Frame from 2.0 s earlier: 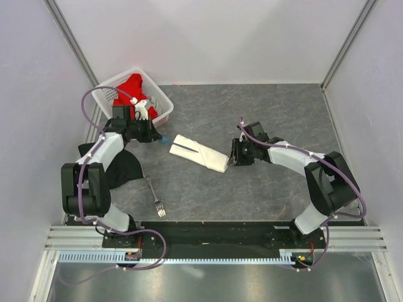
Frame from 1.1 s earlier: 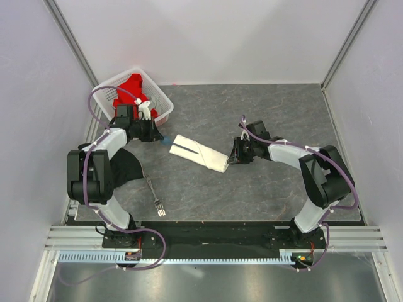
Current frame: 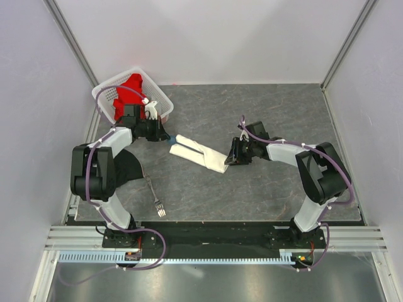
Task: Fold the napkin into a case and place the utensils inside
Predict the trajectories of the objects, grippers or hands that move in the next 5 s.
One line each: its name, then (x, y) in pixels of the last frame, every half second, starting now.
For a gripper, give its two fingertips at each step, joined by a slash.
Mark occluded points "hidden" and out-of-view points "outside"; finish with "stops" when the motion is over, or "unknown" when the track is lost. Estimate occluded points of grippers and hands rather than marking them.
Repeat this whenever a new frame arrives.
blue spoon: (186, 147) (189, 147) (189, 146) (194, 149) (198, 148) (203, 149) stops
silver fork: (155, 196) (155, 196) (155, 196) (155, 196) (155, 196) (155, 196) (155, 196) (155, 196) (155, 195) (155, 194) (161, 186)
robot's left gripper: (170, 138)/(170, 138) (172, 138)/(172, 138) (172, 138)/(172, 138) (177, 139)/(177, 139) (183, 141)/(183, 141) (189, 140)/(189, 140) (188, 142)/(191, 141) (158, 139)/(176, 134) (150, 204)/(170, 194) (153, 211)/(166, 203) (163, 202)/(163, 202)
robot's right gripper: (226, 163)/(230, 163) (226, 163)/(230, 164) (226, 163)/(229, 163) (225, 162)/(228, 163) (225, 162)/(228, 163) (225, 162)/(228, 163) (226, 162)/(228, 163) (228, 157)/(238, 158) (226, 158)/(239, 158) (227, 159)/(240, 159) (229, 160)/(243, 159)

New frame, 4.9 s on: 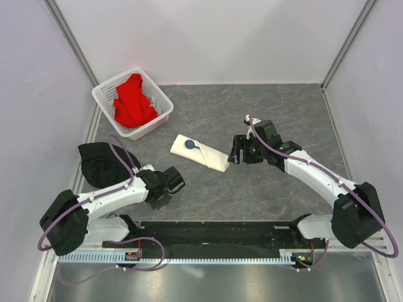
silver fork: (155, 193) (189, 155) (215, 160) (218, 156) (227, 150) (227, 148) (227, 145) (222, 141) (211, 132) (213, 157) (213, 163)
robot's left gripper: (161, 204)/(162, 204) (189, 172)/(191, 172) (213, 175)/(215, 175) (203, 164)/(215, 164) (198, 147)/(211, 156) (206, 152)/(214, 170) (214, 152)/(219, 162) (214, 149)/(214, 149) (190, 134)/(190, 134) (189, 154)/(189, 154) (189, 156)/(189, 156)
robot's right gripper: (229, 160)/(243, 159) (219, 151)/(233, 150) (215, 137)/(221, 139) (221, 136)/(221, 136) (234, 138)/(234, 138) (237, 137)/(237, 137) (238, 136)/(238, 136) (236, 133)/(236, 133) (229, 131)/(242, 142) (209, 155)/(221, 146) (207, 165)/(211, 161)

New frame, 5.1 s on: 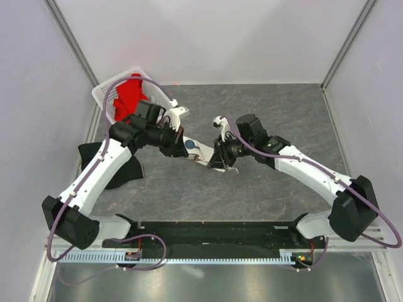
silver fork: (213, 164) (209, 168) (209, 166) (208, 167) (209, 170) (194, 160) (180, 150) (176, 148) (177, 149) (179, 150) (186, 152)
robot's left gripper: (188, 155)/(188, 155) (176, 150)/(187, 157) (168, 151)/(181, 157) (176, 157)/(186, 162) (183, 156)/(188, 158) (181, 154)/(181, 154) (156, 142)/(156, 142) (154, 142)/(154, 142) (155, 142)/(155, 142) (159, 143)/(159, 143) (166, 143)/(166, 143)
robot's right gripper: (208, 166)/(208, 165) (204, 167)/(204, 167) (206, 168)/(206, 168) (206, 169)/(206, 169) (207, 173)/(207, 173) (213, 163)/(220, 162) (235, 168)/(235, 168) (230, 166)/(236, 168) (227, 164)/(232, 165) (226, 163)/(230, 164) (226, 164)/(229, 165)

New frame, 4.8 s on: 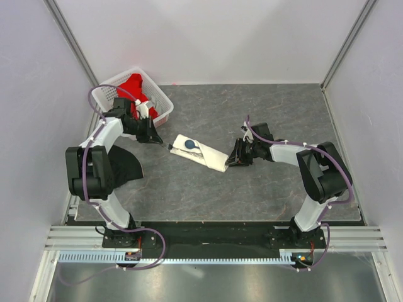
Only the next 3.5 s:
silver fork: (183, 151) (191, 153) (199, 155) (202, 156) stops
robot's left gripper: (163, 142)/(163, 142) (173, 144)/(173, 144) (181, 147)/(181, 147) (187, 147)/(187, 147) (187, 148)/(188, 148) (180, 144)/(192, 142) (197, 147)/(211, 152) (201, 180)/(212, 193)
robot's right gripper: (226, 164)/(229, 165) (226, 164)/(228, 165) (226, 164)/(228, 165) (226, 164)/(228, 165) (226, 164)/(230, 165) (227, 160)/(237, 163) (237, 163)/(252, 164) (244, 171)/(258, 172)

